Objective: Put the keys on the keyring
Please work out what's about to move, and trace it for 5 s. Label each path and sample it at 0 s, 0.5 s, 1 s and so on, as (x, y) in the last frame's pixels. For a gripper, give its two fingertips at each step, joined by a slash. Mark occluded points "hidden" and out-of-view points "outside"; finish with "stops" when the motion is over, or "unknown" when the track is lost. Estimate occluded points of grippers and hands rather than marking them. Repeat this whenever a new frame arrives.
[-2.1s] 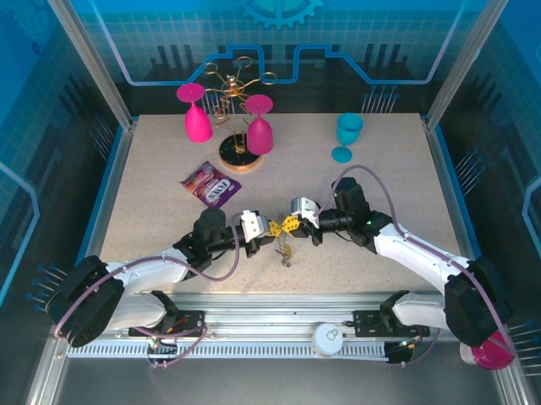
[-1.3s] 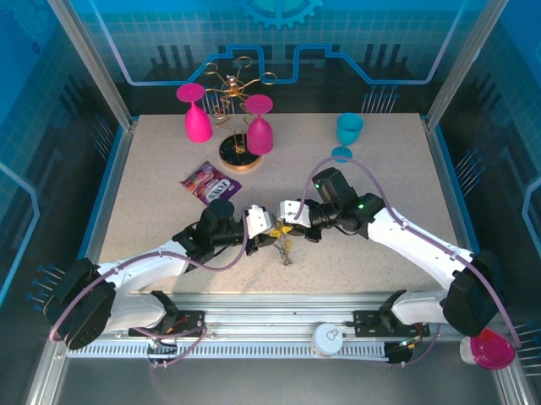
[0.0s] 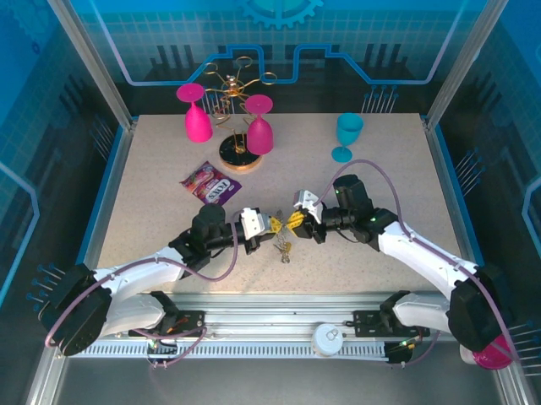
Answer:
key with yellow tag: (286, 247) (282, 249) (278, 250) (277, 251) (282, 250) (287, 249) (284, 250) (276, 252) (276, 252) (282, 251) (287, 250)
robot's right gripper: (288, 227)/(289, 223) (287, 225)/(287, 225) (289, 225)/(291, 217) (285, 223)/(286, 218) (286, 221)/(286, 220) (286, 225)/(286, 223) (288, 227)/(289, 219) (287, 223)/(288, 223) (290, 220)/(291, 212) (288, 222)/(289, 215) (287, 221)/(287, 220)

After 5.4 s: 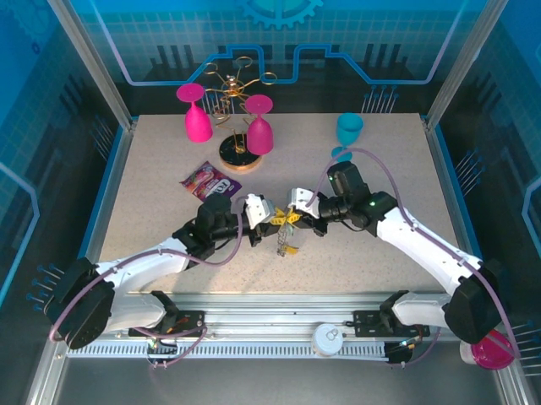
key with yellow tag: (291, 250) (291, 254) (289, 255) (288, 255) (287, 255) (283, 254) (269, 254) (281, 254) (289, 255) stops

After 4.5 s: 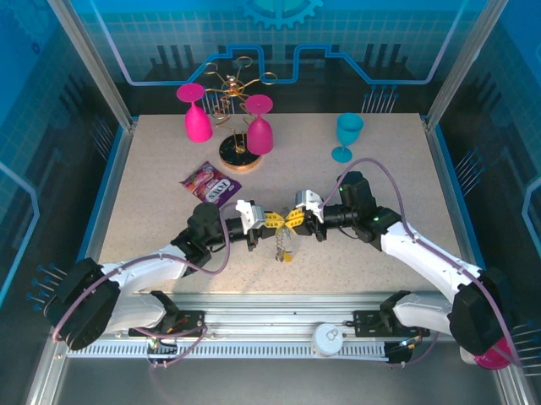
key with yellow tag: (287, 256) (288, 254) (288, 253) (288, 252) (288, 250) (289, 248) (276, 248) (272, 250) (289, 252) (283, 253) (280, 253)

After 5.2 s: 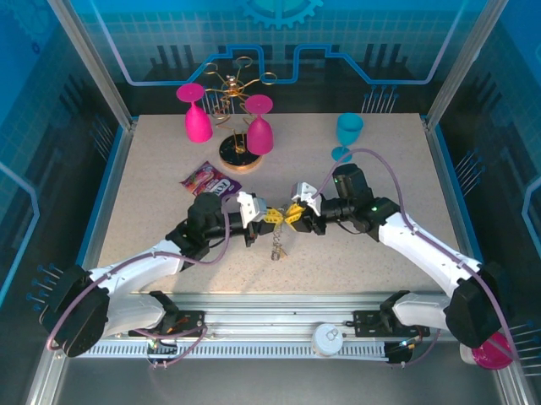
large metal keyring disc: (278, 233) (279, 235) (278, 231) (277, 227) (280, 224) (280, 222) (277, 222) (276, 224) (277, 225) (273, 220) (236, 229)
key with yellow tag: (281, 252) (265, 264) (264, 257) (262, 250) (293, 244) (285, 242) (280, 242) (279, 245) (284, 243) (280, 227) (224, 242)
key with light blue tag: (283, 226) (283, 224) (282, 223) (282, 221) (281, 218) (283, 213) (283, 209) (283, 208) (284, 209) hidden hidden
robot's left gripper: (283, 218)/(283, 218) (283, 214)/(283, 215) (282, 215)/(283, 215) (283, 213)/(283, 213) (282, 208)/(282, 208) (279, 204)/(280, 204) (278, 207)/(278, 207) (277, 210)/(278, 210) (275, 210)/(278, 217) (224, 179)/(253, 197) (162, 178)/(197, 175)
robot's right gripper: (286, 221)/(287, 216) (284, 220)/(285, 214) (289, 221)/(290, 211) (284, 226)/(287, 214) (280, 222)/(283, 210) (281, 212)/(283, 207) (287, 209)/(287, 209) (287, 210)/(288, 210) (290, 207)/(290, 206) (276, 201)/(276, 200) (237, 205)/(237, 205)

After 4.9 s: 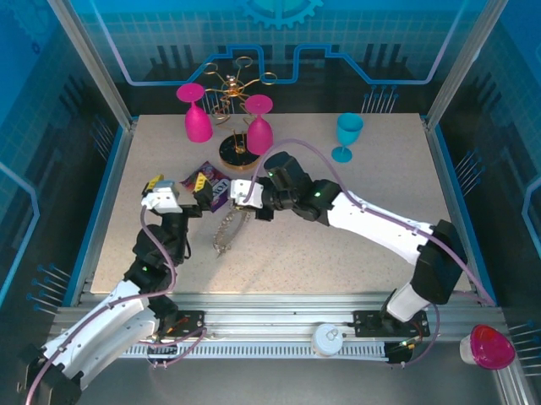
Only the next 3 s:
large metal keyring disc: (232, 228) (250, 233) (278, 239) (289, 240) stops
key with yellow tag: (221, 246) (233, 227) (244, 234) (254, 237) stops
robot's left gripper: (164, 176)/(200, 174) (168, 184)/(202, 178) (165, 189)/(197, 180) (166, 191)/(197, 182) (163, 192)/(194, 188) (175, 197)/(204, 196) (173, 187)/(202, 186)
robot's right gripper: (238, 203)/(238, 202) (274, 234)/(274, 234) (313, 239)/(313, 239) (340, 247)/(340, 241) (348, 196)/(362, 187) (346, 186)/(363, 179) (349, 198)/(366, 193)

